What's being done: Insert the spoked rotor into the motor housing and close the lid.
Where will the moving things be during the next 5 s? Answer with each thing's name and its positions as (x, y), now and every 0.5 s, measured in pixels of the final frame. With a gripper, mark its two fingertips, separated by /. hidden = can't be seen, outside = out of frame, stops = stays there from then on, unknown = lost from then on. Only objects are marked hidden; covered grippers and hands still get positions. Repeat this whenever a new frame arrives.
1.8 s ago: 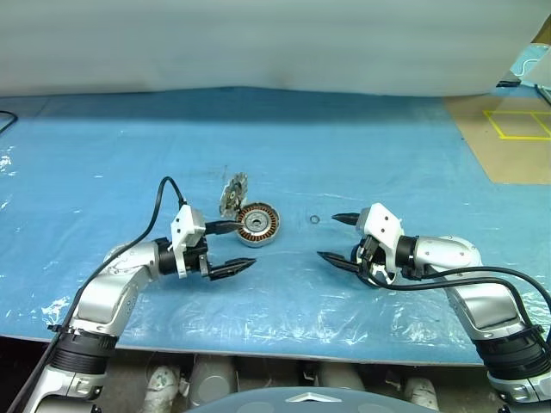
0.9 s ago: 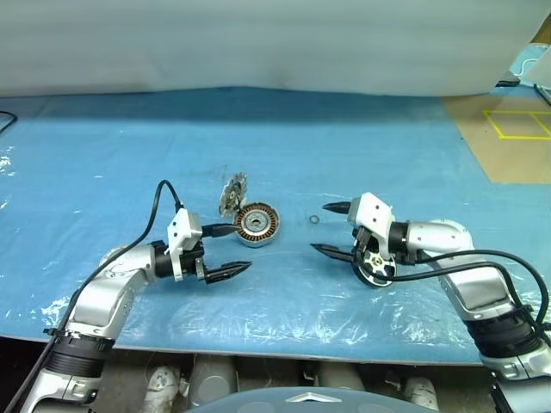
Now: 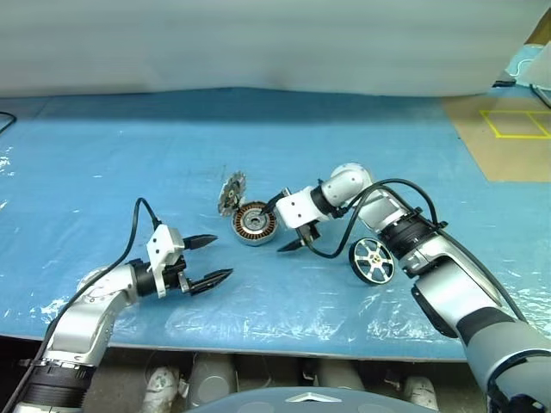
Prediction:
motor housing with copper coils: (255, 224) (251, 225) (251, 225) (251, 225) (251, 225) (256, 224) (283, 231) (277, 232) (274, 236) (274, 237) (278, 236)
round silver motor lid: (232, 194) (230, 194) (230, 194) (230, 194) (230, 194) (236, 190) (269, 192) (269, 193) (273, 200) (276, 202) (281, 202)
left gripper: (219, 237)/(233, 270) (216, 234)/(232, 267) (223, 231)/(239, 265) (225, 233)/(241, 266) (227, 234)/(243, 268) (229, 234)/(245, 267) (232, 237)/(247, 270) (237, 239)/(252, 273) (236, 240)/(251, 273) (235, 235)/(251, 268) (235, 230)/(250, 263)
right gripper: (259, 214)/(276, 251) (246, 216)/(267, 247) (251, 217)/(274, 247) (249, 219)/(272, 251) (251, 222)/(270, 246) (255, 223)/(268, 241) (283, 228)/(291, 248) (277, 231)/(281, 250) (272, 231)/(272, 263) (274, 227)/(275, 262) (287, 226)/(293, 264)

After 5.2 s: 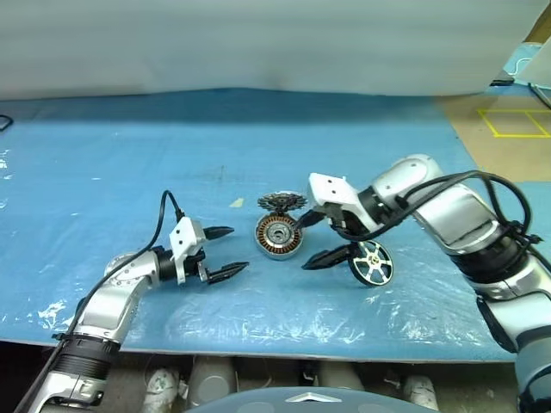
small dark ring washer: hidden hidden (312, 219) (312, 219) (312, 219) (312, 219) (312, 219) (312, 219) (318, 220) (313, 221) (281, 229)
right gripper: (294, 227)/(301, 268) (305, 217)/(304, 252) (317, 207)/(307, 237) (319, 203)/(307, 231) (319, 202)/(308, 231) (320, 201)/(309, 230) (318, 197)/(307, 228) (311, 212)/(308, 223) (315, 217)/(314, 223) (311, 217)/(309, 225) (279, 225)/(278, 233)

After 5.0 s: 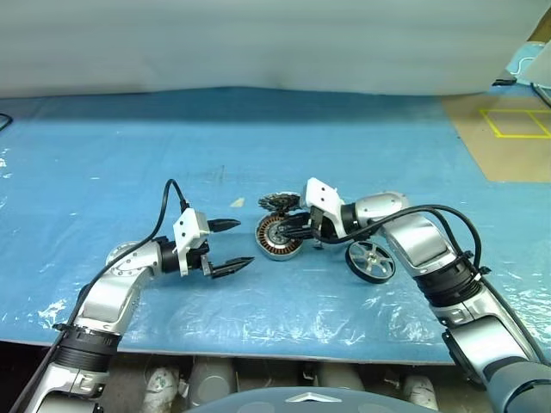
right gripper: (279, 225)/(278, 233) (277, 227)/(276, 235) (276, 228)/(275, 236) (275, 228)/(275, 236) (275, 228)/(275, 236) (276, 228)/(276, 237) (277, 226)/(276, 241) (278, 224)/(277, 245) (278, 225)/(277, 246) (277, 229)/(276, 243) (276, 233)/(276, 239)

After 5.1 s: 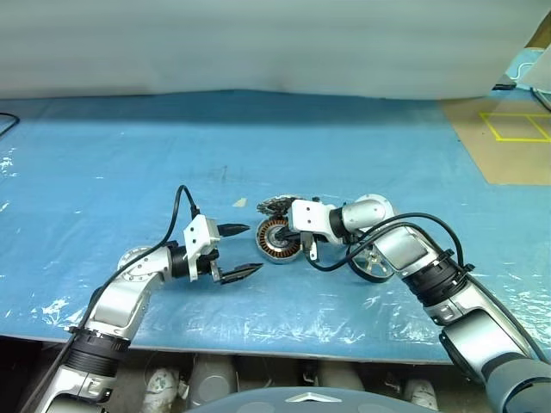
spoked rotor with black rim: (370, 261) (370, 261) (370, 261) (370, 261) (371, 261) (371, 263) (365, 262) (346, 240) (304, 227) (288, 228) (285, 231)
left gripper: (251, 227)/(263, 264) (269, 232)/(279, 273) (291, 238)/(299, 285) (295, 239)/(303, 286) (292, 238)/(302, 283) (293, 237)/(303, 281) (287, 234)/(298, 278) (259, 224)/(273, 264) (251, 221)/(266, 260) (243, 221)/(257, 259) (246, 223)/(260, 260)
right gripper: (275, 234)/(275, 238) (307, 233)/(306, 246) (348, 231)/(345, 256) (366, 229)/(364, 268) (376, 232)/(378, 266) (368, 246)/(375, 277) (364, 250)/(368, 268) (348, 229)/(350, 248) (306, 217)/(305, 233) (291, 219)/(289, 233) (289, 221)/(288, 236)

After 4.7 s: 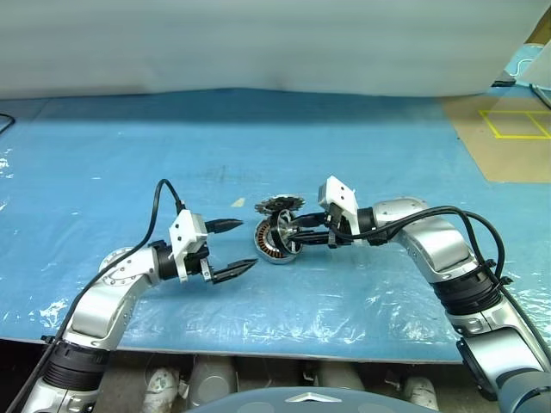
left gripper: (244, 222)/(258, 259) (247, 223)/(261, 261) (248, 221)/(261, 259) (249, 220)/(262, 259) (249, 221)/(263, 260) (251, 221)/(265, 260) (252, 221)/(266, 260) (250, 218)/(263, 256) (246, 212)/(260, 249) (244, 210)/(260, 245) (238, 202)/(256, 233)
right gripper: (289, 223)/(288, 237) (288, 220)/(288, 236) (289, 220)/(286, 243) (288, 214)/(284, 236) (281, 216)/(277, 237) (280, 221)/(277, 243) (278, 223)/(277, 235) (271, 226)/(271, 230) (278, 221)/(278, 226) (324, 205)/(324, 208) (280, 176)/(280, 179)

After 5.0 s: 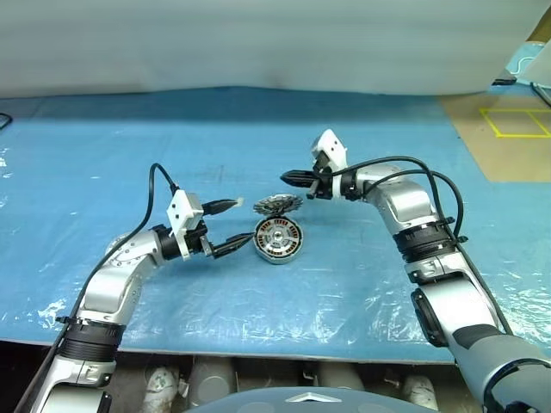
round silver motor lid: (278, 205) (278, 222) (280, 232) (281, 235) (281, 235) (280, 235) (277, 235) (274, 232) (277, 232) (281, 233) (282, 233)
left gripper: (238, 202)/(256, 233) (232, 210)/(248, 242) (235, 214)/(250, 246) (239, 218)/(254, 252) (242, 220)/(256, 255) (243, 220)/(257, 255) (243, 219)/(257, 255) (243, 219)/(257, 255) (238, 215)/(253, 250) (236, 213)/(252, 246) (240, 212)/(256, 244)
right gripper: (280, 176)/(280, 179) (269, 210)/(269, 214) (272, 223)/(272, 227) (279, 211)/(274, 228) (283, 209)/(276, 237) (281, 217)/(275, 247) (277, 217)/(271, 246) (274, 215)/(267, 242) (277, 215)/(270, 243) (281, 216)/(275, 244) (282, 216)/(276, 244)

